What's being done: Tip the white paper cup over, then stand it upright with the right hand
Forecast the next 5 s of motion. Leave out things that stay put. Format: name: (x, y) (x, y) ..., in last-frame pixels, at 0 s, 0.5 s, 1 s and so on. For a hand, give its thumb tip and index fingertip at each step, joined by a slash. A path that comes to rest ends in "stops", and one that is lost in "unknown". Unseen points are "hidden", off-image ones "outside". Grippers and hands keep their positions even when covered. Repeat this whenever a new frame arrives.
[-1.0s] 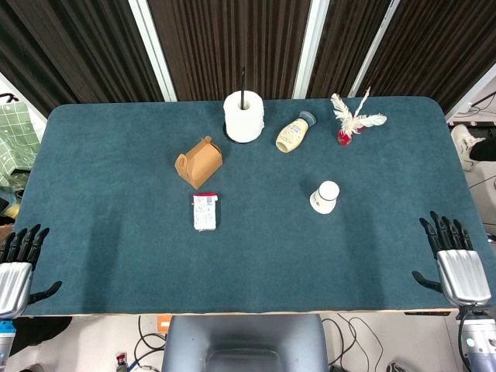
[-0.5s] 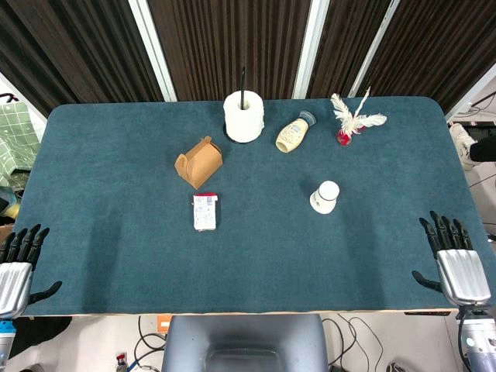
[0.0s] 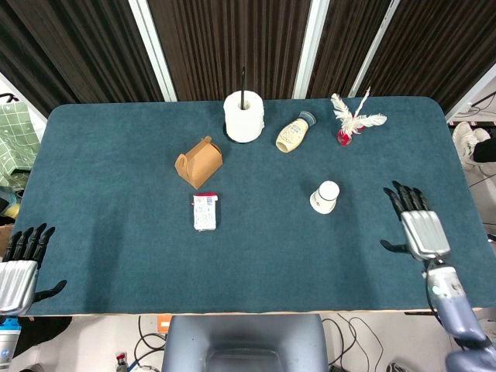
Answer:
white paper cup: (325, 198) (325, 198) (325, 198) (325, 198) (324, 197) (323, 195) (322, 195) (295, 198) (305, 203) (321, 205) (322, 199)
right robot hand: (381, 241)/(384, 188) (337, 220)/(338, 170) (324, 215)/(324, 168) (329, 211)/(328, 170) (328, 206)/(327, 171) (325, 202)/(325, 175) (323, 202)/(324, 176) (300, 204)/(303, 176) (311, 208)/(315, 182) (325, 212)/(332, 181) (339, 219)/(346, 179)

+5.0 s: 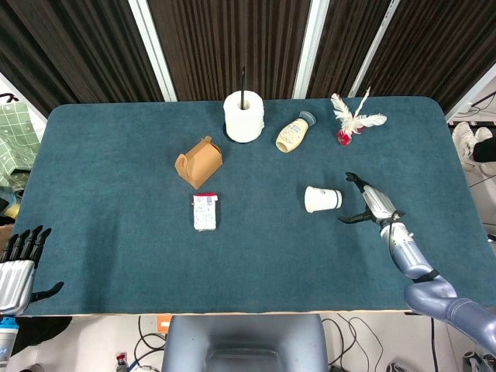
white paper cup: (322, 199) (322, 201) (322, 201) (322, 201) (322, 201) (322, 201) (318, 200) (307, 199) (287, 199) (291, 200) (301, 203)
right robot hand: (339, 219)/(346, 179) (336, 213)/(339, 173) (322, 211)/(329, 174) (318, 214)/(323, 181) (313, 216)/(317, 183) (312, 216)/(313, 185) (309, 216)/(308, 185) (299, 213)/(300, 183) (280, 212)/(285, 182) (285, 212)/(291, 184) (296, 215)/(302, 188)

